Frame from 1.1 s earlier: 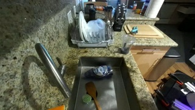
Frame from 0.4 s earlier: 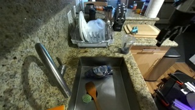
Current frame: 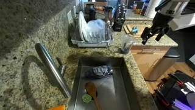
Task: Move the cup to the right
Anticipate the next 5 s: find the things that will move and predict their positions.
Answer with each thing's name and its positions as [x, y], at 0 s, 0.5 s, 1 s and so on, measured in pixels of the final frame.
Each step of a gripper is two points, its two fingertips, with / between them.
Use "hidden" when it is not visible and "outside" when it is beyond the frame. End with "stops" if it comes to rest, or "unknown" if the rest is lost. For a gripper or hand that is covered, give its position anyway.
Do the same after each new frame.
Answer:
clear plastic cup with dark contents: [127, 44] [127, 44] [127, 44] [127, 44] [127, 44] [127, 44] [127, 44] [127, 44] [126, 44] [128, 41] [141, 31]
black robot gripper: [144, 44]/[157, 40] [132, 36]/[144, 35] [124, 32]/[135, 32] [118, 33]/[128, 33] [121, 39]/[130, 37] [117, 39]/[126, 37] [119, 40]/[129, 38] [122, 41]/[130, 39] [119, 43]/[124, 42] [123, 39]/[125, 38] [138, 27]/[139, 26]

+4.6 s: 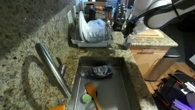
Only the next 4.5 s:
clear plastic cup with dark contents: [129, 40] [144, 29] [160, 18] [161, 17] [157, 17] [157, 16] [154, 21] [156, 25] stops
black robot gripper: [125, 38]/[126, 37] [141, 24]/[143, 24] [158, 11]/[160, 10] [158, 10]/[159, 9] [152, 11]/[154, 10] [152, 10]/[153, 10] [150, 15]/[152, 15] [153, 19]/[154, 19] [153, 20]/[156, 20] [153, 19]/[158, 20]

